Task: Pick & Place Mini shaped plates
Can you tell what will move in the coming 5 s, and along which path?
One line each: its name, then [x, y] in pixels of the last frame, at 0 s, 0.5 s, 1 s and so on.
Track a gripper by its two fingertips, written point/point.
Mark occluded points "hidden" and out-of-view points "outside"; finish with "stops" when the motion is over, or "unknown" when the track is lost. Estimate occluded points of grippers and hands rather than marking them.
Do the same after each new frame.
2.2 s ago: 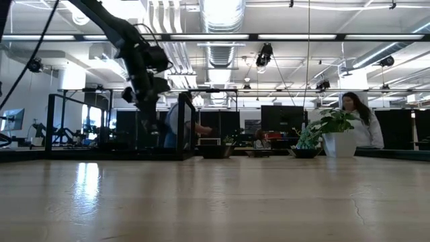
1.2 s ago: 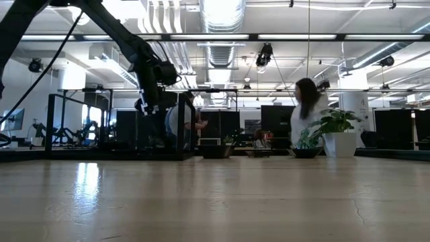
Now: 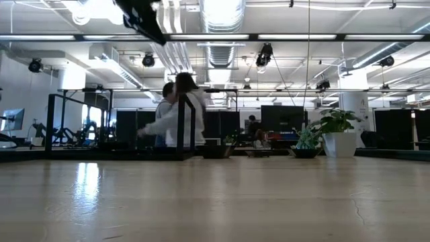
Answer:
robot's left gripper: [163, 45]/[164, 44] [155, 12]/[154, 8] outside outside outside stops

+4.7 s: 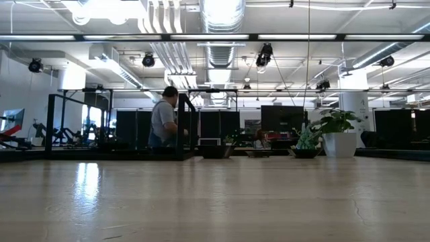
black angular mini plate: hidden hidden hidden [240, 14] [239, 14] [239, 15] [238, 16] [238, 16] [238, 17] [185, 32] [146, 60]
robot's left gripper: outside outside outside outside [222, 8]/[225, 5] [220, 12]/[223, 10] [222, 14]/[226, 11] [226, 20]/[226, 20] [225, 18]/[225, 18] [188, 21]/[188, 21] [128, 53]/[128, 53]
robot's right gripper: outside outside [284, 31]/[284, 31] [250, 22]/[250, 22] [250, 22]/[250, 22] [250, 22]/[250, 22] [250, 22]/[250, 22] [250, 21]/[250, 21] [248, 19]/[251, 22] outside outside

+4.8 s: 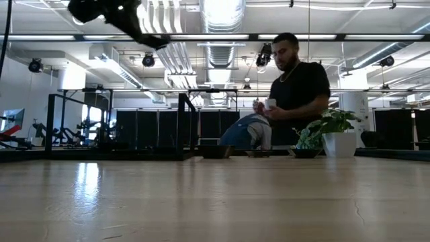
black angular mini plate: [154, 42] [134, 86] [119, 124] [120, 132] [122, 141] [124, 147] stops
robot's left gripper: [143, 40]/[143, 40] [110, 81]/[110, 81] [112, 126]/[112, 126] [111, 137]/[111, 137] [111, 140]/[111, 140] [118, 146]/[118, 146] [117, 146]/[118, 146] stops

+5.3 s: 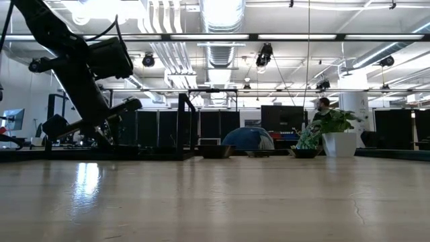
robot's left gripper: [114, 150]/[118, 148] [113, 151]/[119, 149] [113, 151]/[119, 148] [113, 151]/[120, 148] [113, 151]/[120, 148] [116, 142]/[123, 139] [118, 131]/[124, 128] [133, 98]/[137, 94] [140, 37]/[140, 30] [129, 3]/outside outside
robot's right gripper: outside outside outside outside outside outside outside outside [242, 12]/[247, 16] [230, 32]/[234, 36] [232, 66]/[236, 69]

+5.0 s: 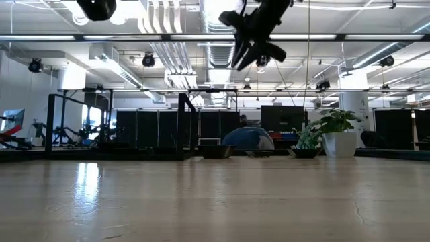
dark deep mini plate: [216, 152] [216, 152] [216, 152] [216, 152] [216, 152] [217, 152] [222, 127] [226, 69] [205, 28] [190, 19] [187, 15]
robot's left gripper: outside outside [146, 2]/outside [146, 3]/outside [146, 3]/outside [145, 4]/outside [145, 5]/outside [145, 5]/outside outside outside [175, 1]/outside
robot's right gripper: [232, 66]/[236, 69] [237, 101]/[242, 103] [232, 124]/[238, 128] [227, 136]/[233, 140] [227, 146]/[233, 149] [229, 149]/[232, 151] [234, 132]/[234, 132] [241, 70]/[241, 70] [225, 31]/[225, 31] [212, 24]/[212, 24] [207, 16]/[207, 16]

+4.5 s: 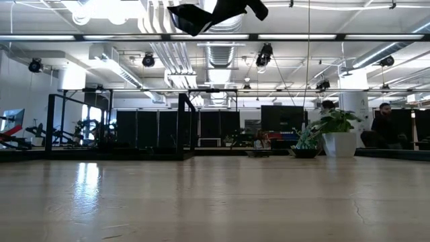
dark deep mini plate: [190, 19] [187, 15] [184, 11] [170, 23] [153, 39] [135, 59] [117, 97] [115, 121] [117, 134] [116, 139] [116, 141]
robot's left gripper: outside [175, 1]/outside [175, 4]/[179, 3] [177, 4]/[177, 4] [165, 11]/[165, 11] [127, 55]/[127, 55] [110, 90]/[110, 90] [115, 115]/[115, 115] [115, 120]/[115, 120] [115, 125]/[115, 125] [115, 125]/[115, 125]
robot's right gripper: [212, 24]/[212, 24] [207, 16]/[207, 16] [207, 13]/[207, 13] [204, 11]/[206, 12] outside outside stops

